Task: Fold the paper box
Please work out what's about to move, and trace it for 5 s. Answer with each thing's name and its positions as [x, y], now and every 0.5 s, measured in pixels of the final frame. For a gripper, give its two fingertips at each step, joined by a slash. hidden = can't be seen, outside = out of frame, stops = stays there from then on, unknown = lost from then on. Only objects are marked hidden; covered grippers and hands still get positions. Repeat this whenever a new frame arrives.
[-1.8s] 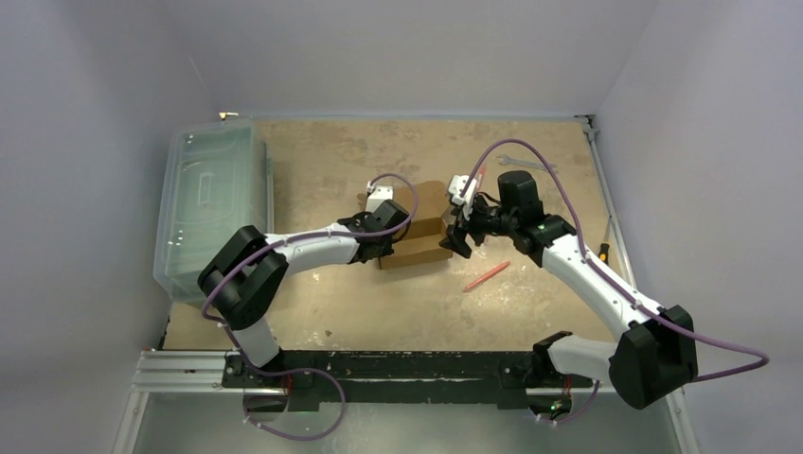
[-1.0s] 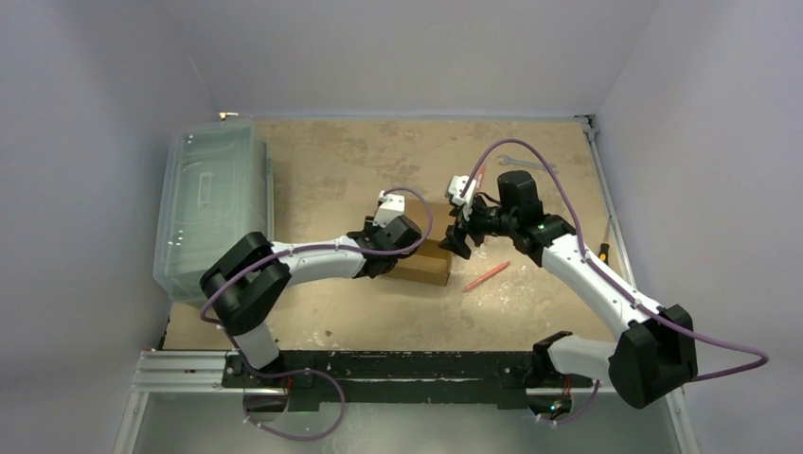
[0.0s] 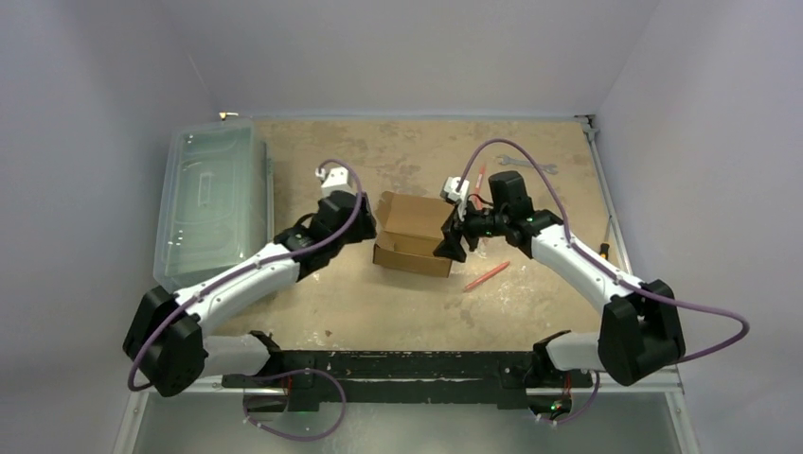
brown cardboard box: [414, 233] [418, 233] [415, 235] [401, 243] [390, 246] [394, 246] [406, 247] [411, 246] [415, 245] stops
robot's left gripper: [352, 224]/[373, 221] [362, 216]/[383, 211] [386, 206]/[387, 206] [361, 205]/[362, 204] [344, 220]/[345, 220] [358, 220]/[359, 220] [369, 219]/[370, 219] [360, 202]/[376, 208] [353, 228]/[380, 234] [357, 255]/[381, 257] [369, 258]/[388, 258]
robot's right gripper: [434, 251]/[441, 228] [469, 223]/[483, 202] [470, 223]/[484, 202] [470, 223]/[485, 202] [468, 222]/[484, 200] [448, 238]/[459, 218] [437, 229]/[445, 215] [443, 217]/[443, 217] [449, 219]/[449, 219] stops

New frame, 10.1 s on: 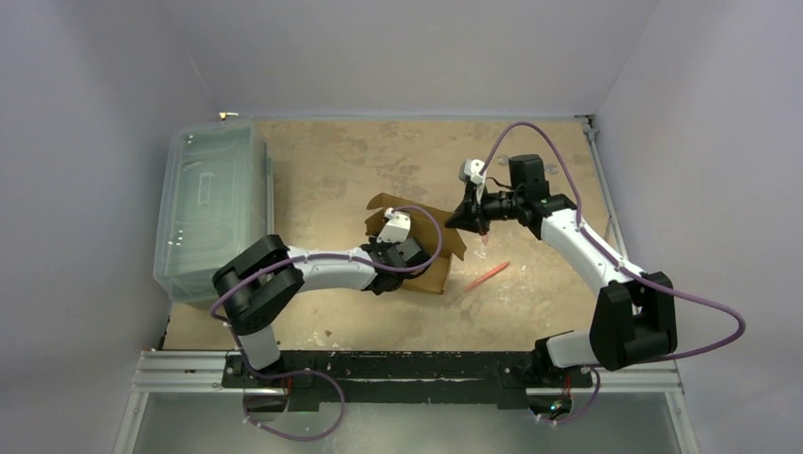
brown cardboard box: [412, 243] [412, 244] [416, 248] [417, 250] [414, 249] [404, 237] [397, 229] stops
red pen with white band: hidden hidden hidden hidden hidden hidden [479, 186] hidden [451, 162] [442, 150] [434, 142]
red pen: [482, 219] [482, 219] [482, 219] [482, 219] [482, 219] [482, 219] [482, 219] [484, 219] [493, 207] [451, 219] [393, 247]
robot's left gripper: [370, 257]/[378, 259] [367, 254]/[379, 256] [355, 238]/[385, 242] [362, 225]/[384, 234] [380, 240]/[381, 241] [368, 235]/[369, 236] [360, 239]/[361, 239] stops
robot's right gripper: [444, 223]/[444, 223] [444, 224]/[444, 223] [444, 224]/[445, 224] [445, 229]/[445, 229] [445, 229]/[445, 229] [462, 224]/[474, 198] [470, 222]/[489, 209] [478, 222]/[482, 219] [497, 211]/[497, 211] [457, 220]/[458, 220] [421, 230]/[418, 207]

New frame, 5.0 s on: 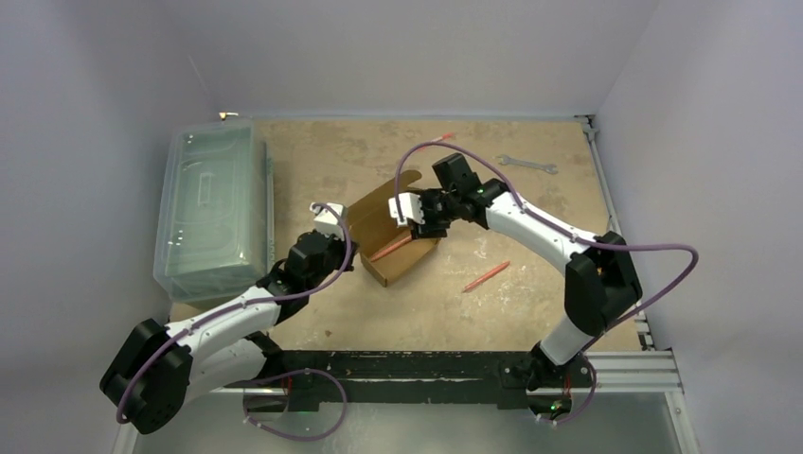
brown cardboard box: [391, 231] [389, 231] [387, 231] [386, 230] [385, 229] [384, 229] [383, 228] [383, 226] [389, 229] [401, 231] [408, 233]
red pen with white band: [434, 142] [435, 143] [435, 145] [438, 147] [438, 147] [437, 147] [445, 154] [461, 169] [478, 187] [466, 181] [432, 222]
red pen: [393, 247] [391, 248] [389, 248] [389, 248] [396, 261] [398, 263] [398, 261] [401, 258] [410, 261] [419, 262] [423, 266]
robot's left gripper: [356, 243]/[357, 243] [353, 242]/[355, 242] [349, 241]/[350, 241] [347, 240]/[348, 240] [346, 241]/[347, 241] [345, 241]/[347, 241] [345, 239]/[346, 239] [348, 243]/[349, 244] [355, 246]/[356, 247] [364, 243]/[366, 243] [373, 243]/[374, 243]
robot's right gripper: [419, 231]/[416, 209] [433, 104]/[457, 93] [409, 134]/[438, 135] [426, 131]/[449, 135] [429, 141]/[447, 144] [430, 142]/[441, 143] [431, 149]/[442, 150] [457, 175]/[458, 175] [480, 194]/[480, 194] [475, 188]/[475, 188] [427, 236]/[427, 235]

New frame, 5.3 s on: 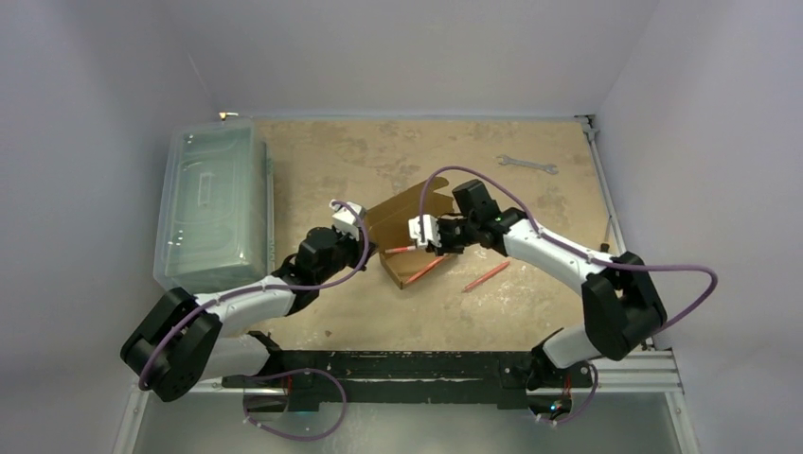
brown cardboard box: [412, 235] [413, 235] [414, 236] [416, 237] [417, 238] [419, 238] [420, 238] [423, 238] [427, 239] [431, 240] [434, 241]
red pen with white band: [410, 248] [413, 245] [413, 246] [415, 248] [416, 250] [417, 251] [420, 255] [425, 258] [428, 258] stops
red pen: [487, 276] [487, 276] [487, 276] [487, 277] [480, 266] [448, 250] [424, 251] [428, 263] stops
robot's left gripper: [376, 243]/[377, 244] [377, 244]/[378, 244] [377, 246]/[378, 246] [379, 248]/[380, 248] [381, 248]/[382, 249] [383, 248]/[384, 249] [384, 249]/[385, 249] [384, 246]/[386, 247] [387, 242]/[388, 243] [392, 239]/[393, 240] [392, 236]/[393, 237]
robot's right gripper: [428, 248]/[427, 243] [468, 255]/[465, 216] [485, 285]/[475, 264] [486, 280]/[485, 277] [486, 277]/[486, 277] [432, 240]/[432, 239] [431, 248]/[431, 238] [451, 240]/[452, 215] [456, 198]/[457, 160] [436, 216]/[430, 187] [433, 208]/[433, 207]

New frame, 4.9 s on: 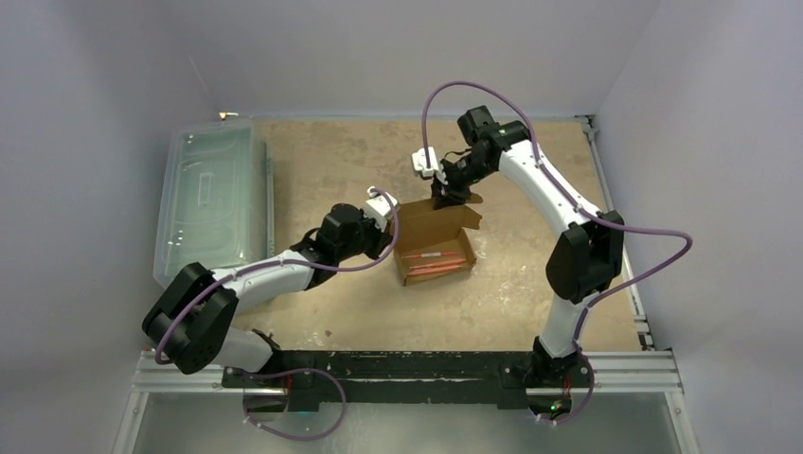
robot's left gripper: [393, 237]/[394, 238] [382, 228]/[396, 238] [356, 235]/[372, 241] [365, 249]/[370, 250] [384, 246]/[388, 247] [392, 246]/[397, 247] [396, 247]/[400, 248] [391, 253]/[395, 254] [376, 246]/[387, 254] [377, 242]/[396, 262] [402, 233]/[412, 244]
robot's right gripper: [433, 207]/[432, 201] [434, 213]/[434, 213] [436, 216]/[436, 216] [436, 218]/[436, 218] [437, 220]/[437, 220] [436, 221]/[436, 220] [436, 222]/[436, 221] [439, 230]/[439, 230] stops

